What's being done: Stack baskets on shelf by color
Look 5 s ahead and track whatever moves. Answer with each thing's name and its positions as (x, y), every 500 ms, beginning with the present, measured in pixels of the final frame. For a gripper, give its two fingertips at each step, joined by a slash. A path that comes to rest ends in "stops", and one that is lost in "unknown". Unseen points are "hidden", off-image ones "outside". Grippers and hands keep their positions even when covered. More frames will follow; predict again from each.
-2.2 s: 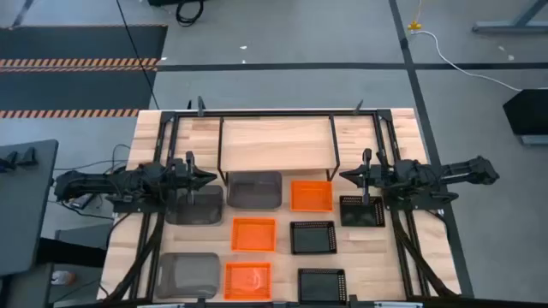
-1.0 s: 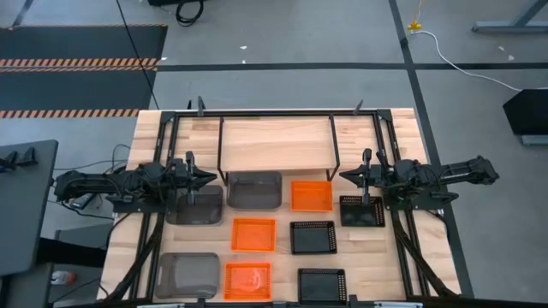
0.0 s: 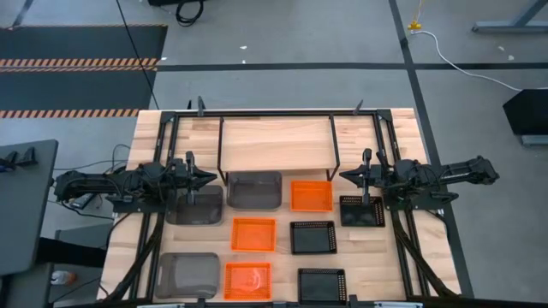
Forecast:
robot's left gripper: (217, 175)/(217, 177) (217, 175)/(217, 177) (217, 175)/(217, 177) (217, 175)/(217, 177) (217, 175)/(217, 177) (217, 175)/(217, 177) (217, 175)/(217, 177) (215, 172)/(215, 173) (206, 160)/(206, 161) (198, 171)/(196, 176) (192, 169)/(189, 181)
robot's right gripper: (339, 174)/(339, 174) (339, 174)/(339, 174) (339, 174)/(339, 174) (339, 174)/(339, 174) (339, 174)/(339, 174) (339, 174)/(339, 174) (339, 174)/(339, 174) (339, 173)/(339, 173) (339, 170)/(339, 170) (343, 164)/(343, 163) (345, 162)/(345, 160)

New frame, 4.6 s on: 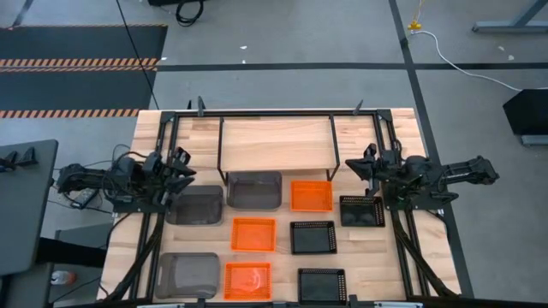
robot's right gripper: (345, 162)/(345, 161) (344, 162)/(344, 158) (340, 167)/(341, 158) (361, 190)/(362, 182) (369, 200)/(371, 192) (369, 210)/(371, 202) (361, 224)/(362, 216) (363, 230)/(363, 222) (364, 227)/(366, 219) (365, 224)/(365, 221) (366, 225)/(366, 225)

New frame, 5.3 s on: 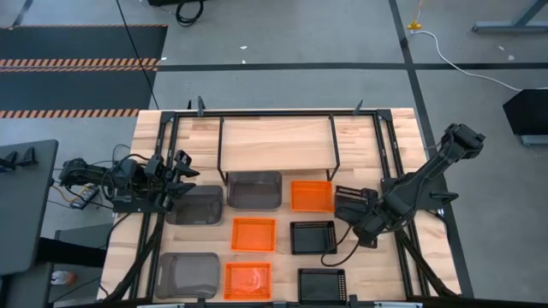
black plastic basket: (356, 204) (332, 192) (313, 174) (306, 153) (303, 145) (304, 146) (304, 145) (302, 145) (301, 145) (303, 143) (304, 140)
robot's right gripper: (357, 222)/(357, 222) (333, 210)/(333, 210) (320, 185)/(320, 184) (310, 165)/(310, 165) (309, 159)/(309, 159) (311, 164)/(310, 164) (309, 160)/(309, 155) (291, 153)/(292, 144) (284, 154)/(287, 147) (274, 154)/(278, 148) (278, 151)/(283, 145)

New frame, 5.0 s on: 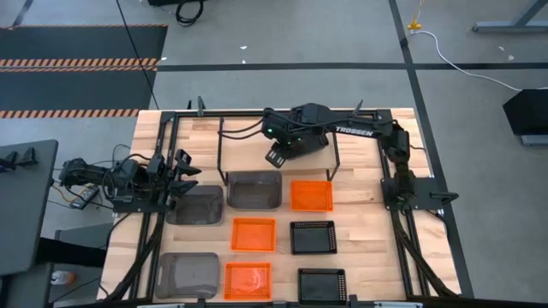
black plastic basket: (304, 140) (303, 139) (301, 137) (305, 143) (305, 146) (305, 144) (307, 142) (315, 146) (319, 146) (318, 143) (316, 142)
robot's right gripper: (278, 151)/(283, 145) (286, 149)/(289, 143) (299, 154)/(300, 153) (303, 167)/(303, 166) (304, 172)/(304, 171) (304, 158)/(305, 157) (304, 163)/(305, 162) (323, 161)/(323, 160) (325, 169)/(325, 168) (321, 165)/(321, 164) (317, 165)/(317, 164)

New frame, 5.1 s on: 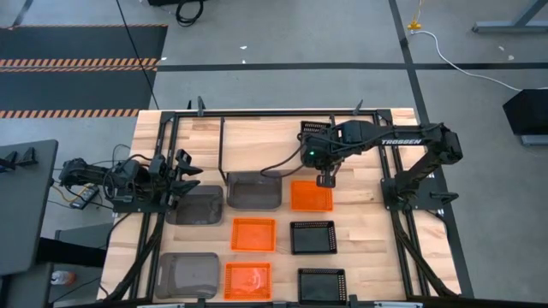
robot's right gripper: (317, 165)/(317, 164) (316, 170)/(317, 161) (297, 189)/(300, 179) (293, 205)/(297, 196) (293, 201)/(296, 194) (289, 199)/(293, 192) (293, 199)/(298, 192) (287, 195)/(292, 189) (289, 194)/(294, 188) (287, 198)/(292, 191) (289, 199)/(293, 193)

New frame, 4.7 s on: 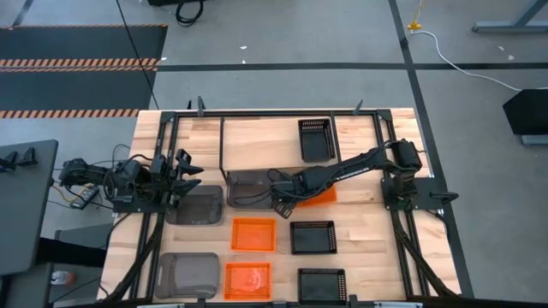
orange plastic basket: (314, 189) (321, 193) (323, 195) (324, 195) (324, 195) (324, 195) (327, 191) (319, 193) (321, 191) (325, 193) (325, 194)
robot's right gripper: (286, 199)/(291, 192) (290, 205)/(294, 199) (305, 209)/(309, 204) (306, 203)/(310, 197) (304, 201)/(307, 196) (302, 195)/(308, 187) (307, 193)/(313, 184) (301, 198)/(308, 190) (299, 198)/(306, 191) (300, 200)/(306, 193) (301, 203)/(305, 198)

